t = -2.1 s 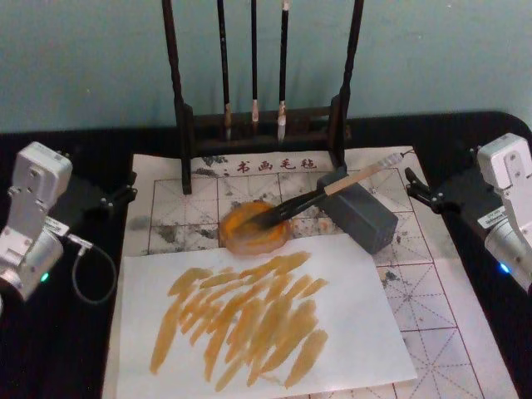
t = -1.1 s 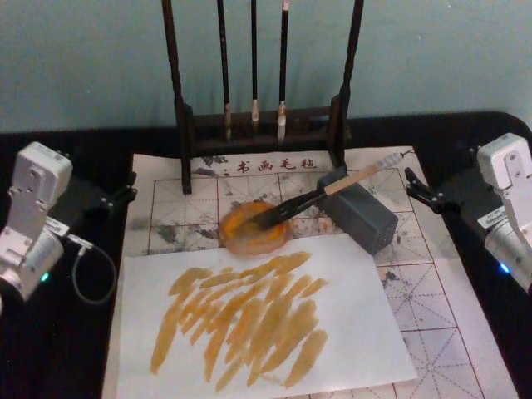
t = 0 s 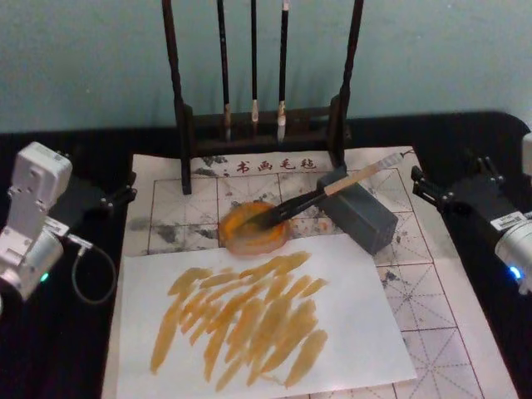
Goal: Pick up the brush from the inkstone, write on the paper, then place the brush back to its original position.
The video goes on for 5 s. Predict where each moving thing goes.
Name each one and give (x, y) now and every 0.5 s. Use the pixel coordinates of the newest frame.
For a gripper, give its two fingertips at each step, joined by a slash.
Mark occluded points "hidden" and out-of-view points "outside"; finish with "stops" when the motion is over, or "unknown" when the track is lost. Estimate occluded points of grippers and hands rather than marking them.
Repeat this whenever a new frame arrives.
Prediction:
robot's right gripper: (417, 168)/(465, 152) (413, 165)/(451, 166) (396, 162)/(422, 174) (382, 155)/(400, 173) (373, 150)/(391, 168) (368, 149)/(385, 167) (368, 148)/(385, 167) (368, 148)/(385, 167) (368, 149)/(385, 167) (370, 151)/(382, 164) (375, 157)/(379, 161)

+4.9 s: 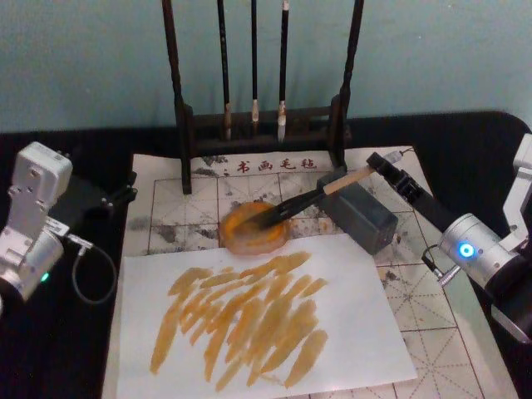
large calligraphy brush with wooden handle: (314, 195) (314, 195) (316, 193) (314, 186) (312, 180) (305, 182) (296, 194) (286, 209) (271, 222) (257, 234) (245, 251)
robot's right gripper: (374, 156)/(379, 161) (376, 157)/(379, 161) (377, 154)/(380, 158) (384, 141)/(386, 146) (378, 137)/(380, 142) (366, 134)/(367, 138) (351, 138)/(353, 142) (337, 146)/(339, 149) (320, 155)/(322, 157) (299, 161)/(301, 163) (275, 174)/(277, 175)

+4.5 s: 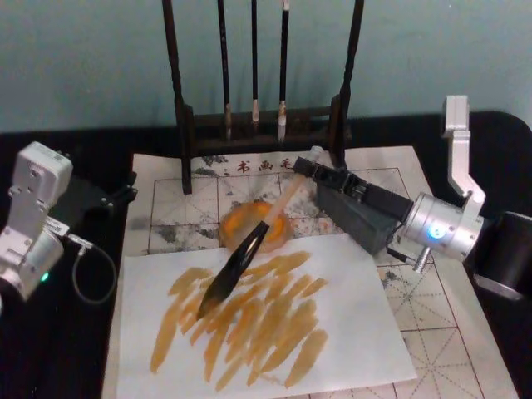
large calligraphy brush with wooden handle: (257, 234) (245, 251) (233, 268) (223, 282) (222, 285) (222, 288) (228, 281) (238, 266) (246, 243) (245, 241) (247, 235)
robot's right gripper: (299, 161)/(301, 163) (275, 174)/(277, 175) (256, 191)/(259, 191) (248, 201)/(251, 200) (245, 209)/(248, 207) (248, 205)/(251, 204) (255, 199)/(258, 199) (267, 188)/(270, 188) (279, 166)/(282, 166) (280, 162)/(282, 162) (283, 161)/(286, 161)

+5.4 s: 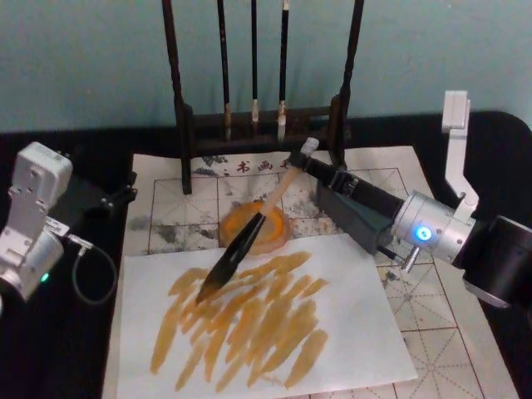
large calligraphy brush with wooden handle: (254, 223) (273, 199) (291, 191) (308, 182) (309, 186) (309, 191) stops
robot's right gripper: (295, 152)/(298, 153) (320, 136)/(324, 138) (345, 130)/(350, 134) (363, 134)/(367, 138) (364, 139)/(369, 144) (363, 148)/(368, 153) (367, 157)/(372, 162) (370, 157)/(374, 162) stops

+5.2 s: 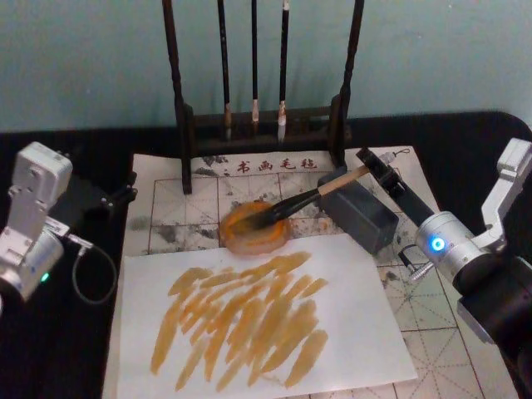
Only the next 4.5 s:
robot's right gripper: (365, 151)/(377, 166) (361, 146)/(382, 171) (362, 144)/(384, 170) (372, 140)/(396, 165) (399, 135)/(429, 155) (398, 161)/(439, 167) (394, 182)/(438, 182) stops

